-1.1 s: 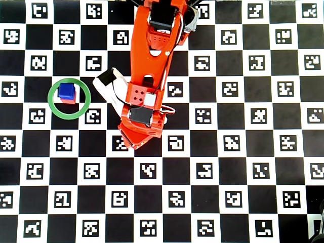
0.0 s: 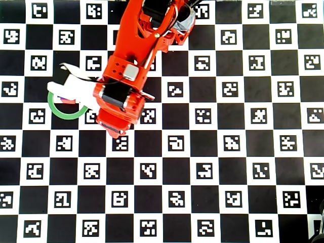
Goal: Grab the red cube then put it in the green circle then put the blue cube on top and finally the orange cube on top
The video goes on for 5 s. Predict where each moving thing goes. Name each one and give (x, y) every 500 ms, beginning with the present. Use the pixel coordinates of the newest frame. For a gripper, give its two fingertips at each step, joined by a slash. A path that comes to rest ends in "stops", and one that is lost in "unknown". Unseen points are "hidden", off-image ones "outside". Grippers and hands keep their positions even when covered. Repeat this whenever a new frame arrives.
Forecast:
orange cube: hidden (87, 112) (78, 102) (67, 90) (65, 88) stops
red robot gripper: (116, 137)/(121, 123) (89, 125)/(93, 110) (75, 114)/(78, 99) (65, 102)/(66, 87) (63, 100)/(64, 85) (64, 100)/(64, 85) (64, 100)/(64, 85) (64, 101)/(65, 86) (65, 101)/(65, 86) (64, 109)/(65, 85) (66, 112)/(65, 84)

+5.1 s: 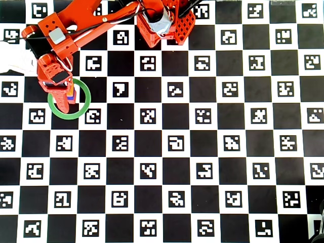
red robot gripper: (66, 113)/(65, 84) (62, 110)/(62, 82) (85, 106)/(86, 86) (108, 101)/(109, 90) (128, 99)/(129, 94) (142, 101)/(143, 98) (154, 102)/(156, 99) (159, 97)/(161, 95) (158, 95)/(161, 93) (157, 93)/(161, 92) (156, 90)/(159, 89)

